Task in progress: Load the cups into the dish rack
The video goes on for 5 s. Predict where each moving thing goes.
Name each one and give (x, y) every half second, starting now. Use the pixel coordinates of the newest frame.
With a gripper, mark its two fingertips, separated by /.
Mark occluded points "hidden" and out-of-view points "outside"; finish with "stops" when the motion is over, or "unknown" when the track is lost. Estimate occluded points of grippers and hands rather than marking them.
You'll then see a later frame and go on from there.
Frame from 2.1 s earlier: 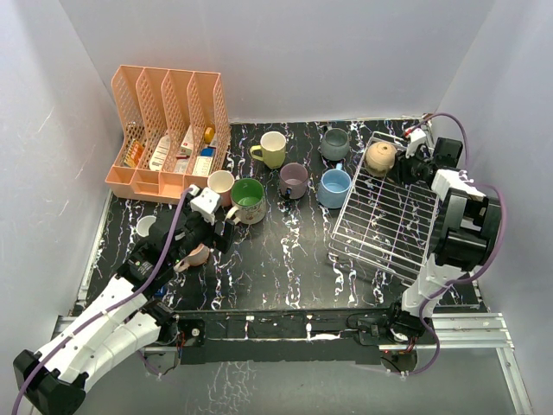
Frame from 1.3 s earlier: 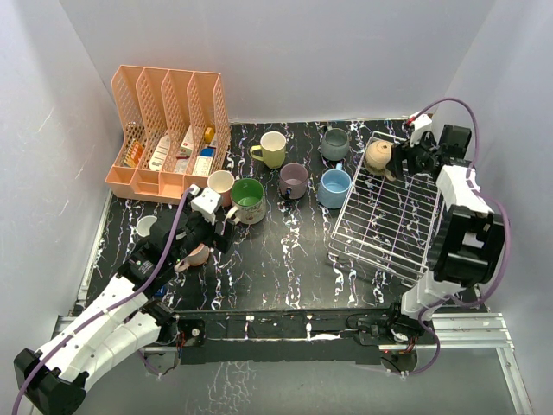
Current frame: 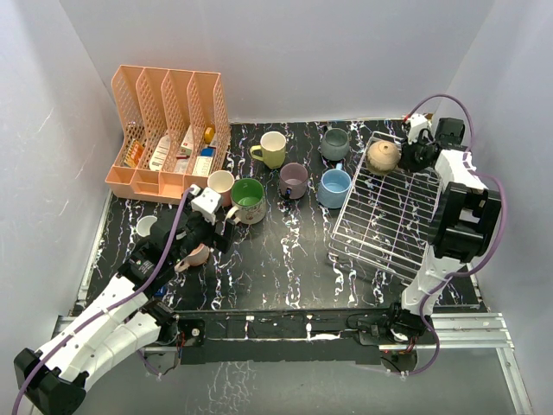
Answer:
floral mug with green interior: (247, 202) (247, 202) (247, 202) (247, 202) (247, 202) (247, 202) (247, 203) (251, 203) (256, 205) (260, 211) (264, 217)
robot's left gripper: (211, 208)/(238, 226) (211, 209)/(238, 227) (212, 210)/(240, 227) (221, 214)/(247, 221) (231, 204)/(251, 212) (233, 179)/(247, 191) (242, 183)/(248, 189) (245, 186)/(249, 189) (249, 188)/(251, 189) (245, 203)/(246, 204) (246, 209)/(247, 210)
robot's right gripper: (398, 165)/(400, 164) (396, 163)/(399, 162) (400, 155)/(407, 151) (359, 160)/(367, 151) (345, 194)/(349, 181) (345, 205)/(348, 191) (345, 205)/(348, 190) (345, 205)/(348, 190) (345, 205)/(348, 190) (345, 208)/(347, 192) (344, 211)/(345, 196)

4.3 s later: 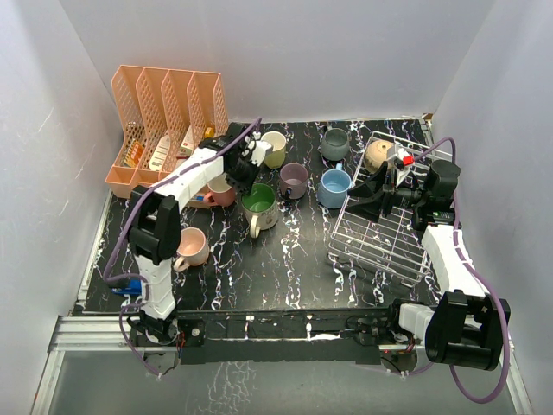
floral mug with green interior: (259, 207) (260, 219) (273, 213) (287, 205) (289, 198) (288, 189) (287, 178) (290, 162) (299, 152) stops
robot's left gripper: (248, 194)/(249, 195) (243, 208)/(244, 209) (257, 207)/(258, 207) (268, 197)/(269, 197) (274, 191)/(274, 191) (267, 183)/(268, 183) (266, 174)/(267, 173) (272, 156)/(273, 156) (280, 150)/(280, 150) (285, 150)/(285, 150) (285, 151)/(285, 150)
robot's right gripper: (345, 206)/(347, 191) (345, 210)/(346, 195) (343, 213)/(343, 197) (342, 213)/(342, 198) (342, 213)/(342, 198) (340, 213)/(339, 200) (336, 192)/(336, 189) (306, 186)/(307, 193) (294, 171)/(294, 183) (297, 165)/(294, 179) (298, 172)/(297, 175)

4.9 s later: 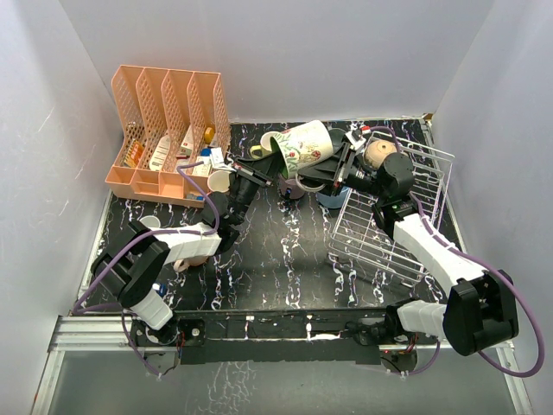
floral mug with green interior: (302, 150) (302, 153) (315, 148) (344, 139) (387, 129) (414, 140) (418, 160) (416, 170) stops
robot's left gripper: (285, 151)/(286, 151) (285, 158)/(286, 158) (270, 179)/(274, 178) (245, 177)/(260, 174) (223, 183)/(249, 190) (211, 201)/(238, 213) stops
robot's right gripper: (298, 171)/(297, 176) (299, 176)/(299, 179) (310, 168)/(309, 171) (340, 160)/(340, 162) (380, 149)/(382, 149) (409, 159)/(413, 159) (417, 184)/(422, 184) (420, 187)/(424, 186) (416, 187)/(421, 187) (413, 181)/(426, 178) (418, 176)/(436, 169)

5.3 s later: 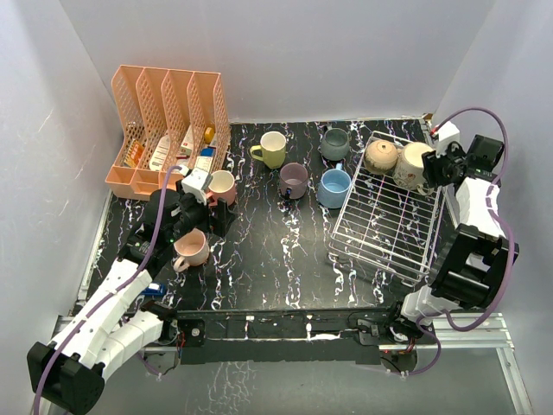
robot's left gripper: (209, 201)/(236, 214) (210, 201)/(236, 214) (209, 201)/(236, 215) (209, 202)/(236, 215) (209, 202)/(236, 215) (209, 202)/(236, 215) (209, 202)/(236, 216) (209, 202)/(236, 216) (206, 202)/(234, 215) (203, 208)/(231, 212) (196, 232)/(216, 228)
robot's right gripper: (424, 173)/(437, 167) (427, 177)/(430, 175) (436, 170)/(440, 168) (433, 167)/(442, 164) (433, 159)/(435, 159) (436, 185)/(438, 184) (443, 170)/(445, 169) (444, 162)/(447, 162) (435, 150)/(444, 147) (342, 181)/(348, 167) (330, 218)/(328, 200)

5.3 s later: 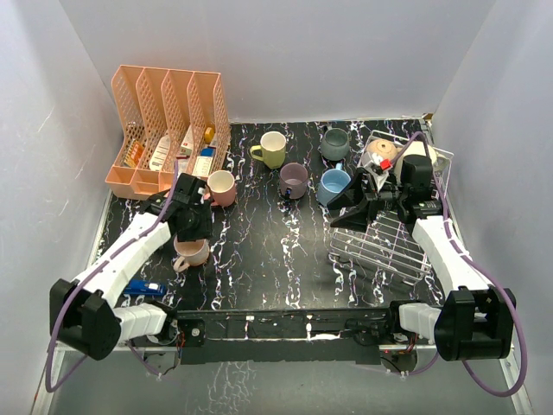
peach gradient mug: (191, 248) (192, 249) (194, 252) (224, 241) (247, 213) (266, 192) (290, 181) (295, 179) (298, 179) (316, 175) (361, 153)
robot's left gripper: (195, 239)/(209, 237) (204, 245)/(210, 244) (209, 246)/(211, 246) (230, 237)/(232, 237) (245, 208)/(246, 207) (262, 187)/(262, 187) (283, 176)/(282, 175) (290, 176)/(289, 175) (286, 179)/(284, 178) (268, 203)/(271, 201) (228, 221)/(251, 219)
robot's right gripper: (330, 222)/(327, 205) (330, 224)/(327, 207) (329, 227)/(326, 209) (329, 229)/(326, 211) (318, 225)/(315, 205) (304, 219)/(301, 200) (295, 210)/(294, 200) (294, 203)/(293, 200) (295, 205)/(295, 203) (312, 201)/(312, 199) (357, 172)/(358, 170)

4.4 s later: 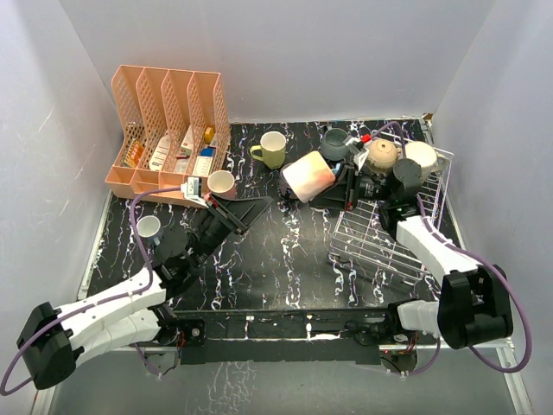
peach gradient mug: (309, 178) (357, 152) (383, 156) (387, 169) (379, 180) (371, 181) (371, 179) stops
robot's left gripper: (270, 199)/(272, 197) (231, 219)/(253, 217) (213, 235)/(238, 233) (213, 235)/(238, 234) (214, 236)/(239, 234) (215, 236)/(240, 234) (216, 237)/(242, 234) stops
robot's right gripper: (309, 201)/(309, 199) (352, 175)/(353, 173) (381, 175)/(384, 174) (387, 188)/(391, 186) (379, 198)/(382, 197) (376, 196)/(379, 195) (372, 195)/(383, 191) (372, 186)/(384, 180) (367, 196)/(377, 190) (356, 196)/(366, 191) (351, 194)/(361, 188)

